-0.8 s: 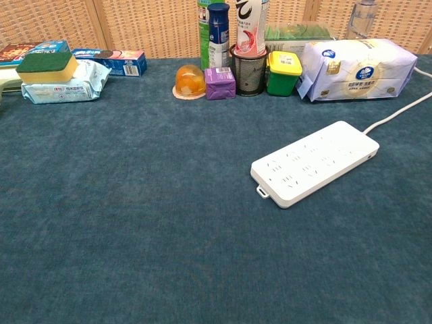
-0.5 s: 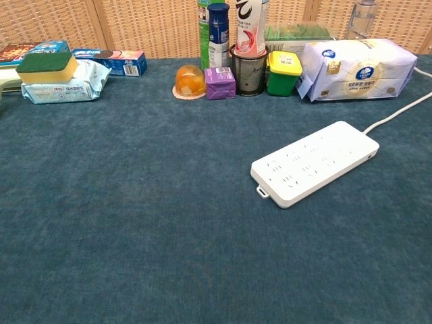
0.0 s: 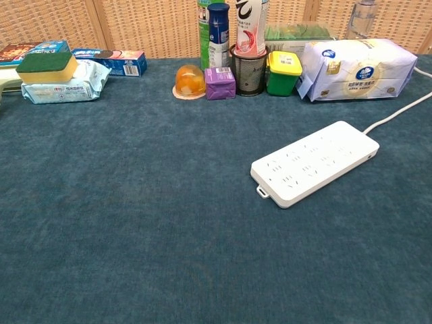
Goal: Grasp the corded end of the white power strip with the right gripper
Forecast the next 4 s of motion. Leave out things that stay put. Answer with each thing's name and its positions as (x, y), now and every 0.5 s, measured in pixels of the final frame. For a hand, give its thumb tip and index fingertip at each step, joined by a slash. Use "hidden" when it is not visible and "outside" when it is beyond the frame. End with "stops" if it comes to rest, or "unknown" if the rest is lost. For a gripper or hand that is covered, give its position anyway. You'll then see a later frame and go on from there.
five-fingered robot hand: outside (409, 83)/(364, 83) (366, 108)/(335, 114) (363, 123)/(336, 129) (365, 126)/(340, 133) (370, 128)/(346, 136) (370, 129)/(345, 138) stops

